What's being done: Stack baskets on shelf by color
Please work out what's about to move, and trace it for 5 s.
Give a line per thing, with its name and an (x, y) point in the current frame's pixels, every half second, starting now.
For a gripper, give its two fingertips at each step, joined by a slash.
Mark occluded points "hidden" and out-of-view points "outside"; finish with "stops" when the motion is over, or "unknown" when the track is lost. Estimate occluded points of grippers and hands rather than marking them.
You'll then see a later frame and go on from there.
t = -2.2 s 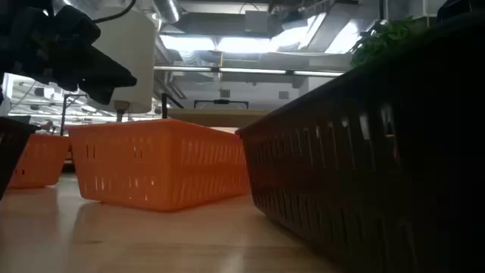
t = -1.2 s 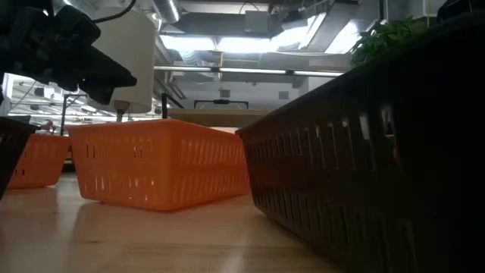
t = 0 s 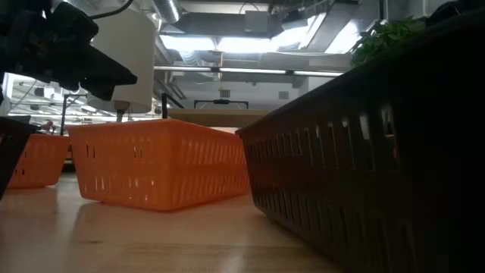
robot's left gripper: (135, 77)/(130, 72) (135, 5)/outside (136, 6)/outside (138, 13)/(133, 4) (135, 10)/(128, 1) (136, 18)/(129, 9) stops
robot's right gripper: (405, 43)/(391, 54) outside outside (426, 59)/(413, 72) (443, 86)/(440, 97) outside/(483, 156) (464, 117)/(462, 123) outside outside outside (341, 55)/(341, 55)

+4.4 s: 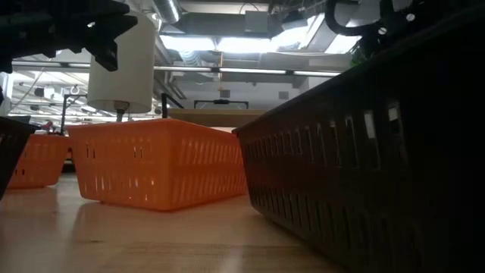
orange slotted basket: hidden hidden (297, 57) (258, 88) (257, 92) (253, 97) stops
robot's right gripper: outside (369, 61)/(369, 61) (299, 72)/(299, 72) (260, 93)/(260, 93) (255, 91)/(256, 91) (249, 88)/(250, 88) (242, 84)/(245, 85) (273, 79)/(278, 76) (279, 99)/(284, 98) (300, 71)/(304, 75) (339, 102)/(333, 107)

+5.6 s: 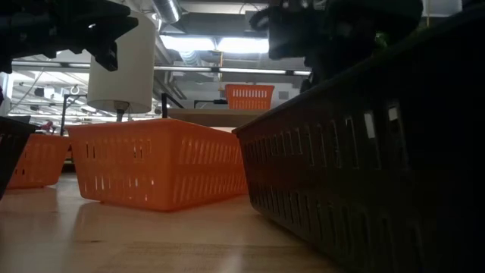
black slotted basket: hidden hidden hidden hidden (313, 59) (310, 72) (307, 84) (305, 94) (305, 98) stops
robot's right gripper: (318, 148)/(313, 153) (319, 171)/(319, 171) (343, 103)/(343, 103) (318, 54)/(318, 54) (307, 62)/(307, 62) (315, 61)/(315, 61) (312, 88)/(312, 88) (310, 91)/(310, 91) (309, 90)/(309, 91) (304, 75)/(304, 76) (281, 30)/(279, 33)

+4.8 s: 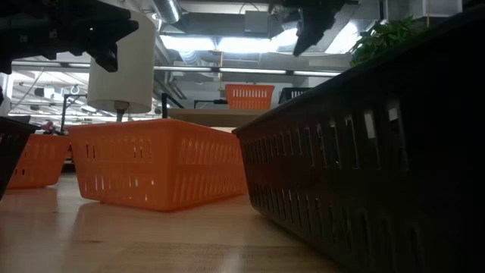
red slotted basket: hidden hidden hidden hidden hidden (182, 14) (193, 27) (199, 15) (190, 4) (184, 31) (203, 81)
orange slotted basket: (162, 165) (162, 165) (162, 165) (161, 165) (154, 165) (148, 165) stops
robot's left gripper: (137, 23)/(130, 15) (137, 23)/(130, 15) (137, 28)/(131, 20) (137, 28)/(131, 20) (137, 28)/(131, 20) (136, 22)/(130, 14) outside outside (121, 0)/outside stops
robot's right gripper: (296, 51)/(295, 53) (257, 64)/(251, 72) (258, 136)/(244, 136) (251, 168)/(249, 167) (234, 105)/(234, 105) (181, 9)/(181, 9) (196, 35)/(196, 35) (209, 31)/(209, 31) outside (177, 38)/(177, 38) (204, 81)/(204, 81)

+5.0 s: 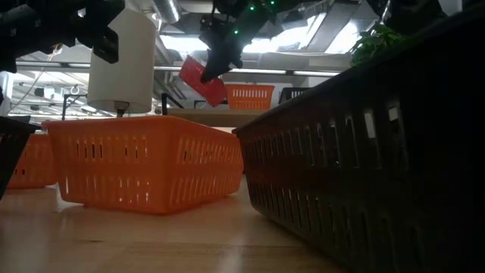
red slotted basket: (203, 81) (203, 83) (206, 86) (205, 91) (204, 96) stops
robot's left gripper: (123, 2)/outside (123, 3)/outside (123, 3)/outside (123, 3)/outside (123, 3)/outside (123, 3)/outside (123, 3)/outside (123, 3)/outside (123, 7)/outside (129, 72)/(126, 66) (4, 136)/(3, 136)
robot's right gripper: (204, 81)/(204, 81) (203, 83)/(203, 83) (207, 86)/(207, 86) (207, 87)/(208, 87) (206, 86)/(209, 88) (198, 80)/(200, 82) (188, 66)/(191, 68) (267, 75)/(268, 78) (316, 9)/(311, 20) outside outside

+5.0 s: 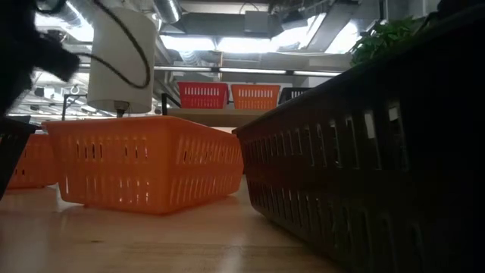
orange slotted basket: (145, 165) (216, 165) (240, 165) (285, 166) (324, 168) stops
orange slotted basket: (27, 161) (145, 162) (180, 162) (214, 161) (241, 160) stops
black slotted basket: (0, 162) (0, 162) (0, 162) (94, 165) (188, 167) stops
black slotted basket: (374, 149) (394, 164) (404, 168) stops
robot's left gripper: (4, 136)/(3, 136) (193, 86)/(193, 86) outside (44, 206)/(44, 206) (207, 151)/(207, 151) (158, 67)/(158, 67) (168, 66)/(168, 66) (174, 62)/(174, 62) (179, 59)/(179, 59) (183, 57)/(183, 57) (183, 57)/(183, 57)

